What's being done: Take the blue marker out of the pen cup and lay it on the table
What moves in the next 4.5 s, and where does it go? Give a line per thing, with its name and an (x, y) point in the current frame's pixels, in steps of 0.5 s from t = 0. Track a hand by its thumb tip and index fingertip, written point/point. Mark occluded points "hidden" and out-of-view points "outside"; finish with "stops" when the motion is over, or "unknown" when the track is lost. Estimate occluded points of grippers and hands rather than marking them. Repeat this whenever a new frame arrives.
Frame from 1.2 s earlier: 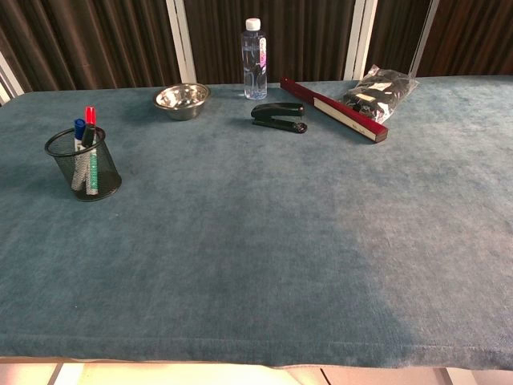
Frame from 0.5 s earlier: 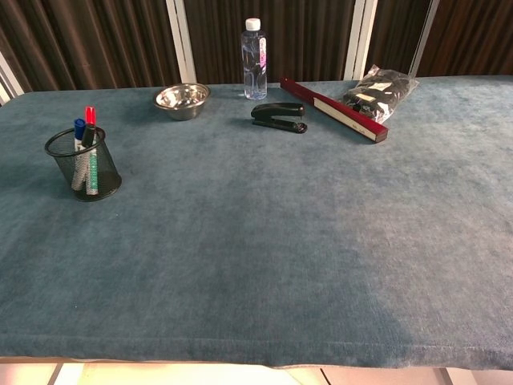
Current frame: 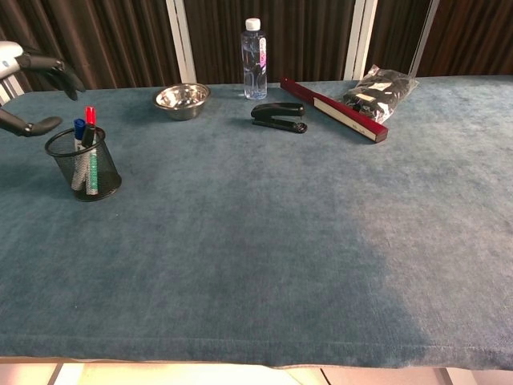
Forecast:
blue marker: (79, 151) (79, 151) (79, 151) (84, 149) (55, 124) (48, 86) (110, 99) (188, 125) (195, 164) (199, 172)
left robot hand: (61, 120)/(83, 90) (80, 134)/(94, 114) (80, 135)/(88, 122) (80, 132)/(87, 121) (44, 107)/(51, 93) (26, 65)/(36, 49) (97, 84)/(107, 67) (189, 120)/(198, 101) (161, 120)/(179, 55) outside

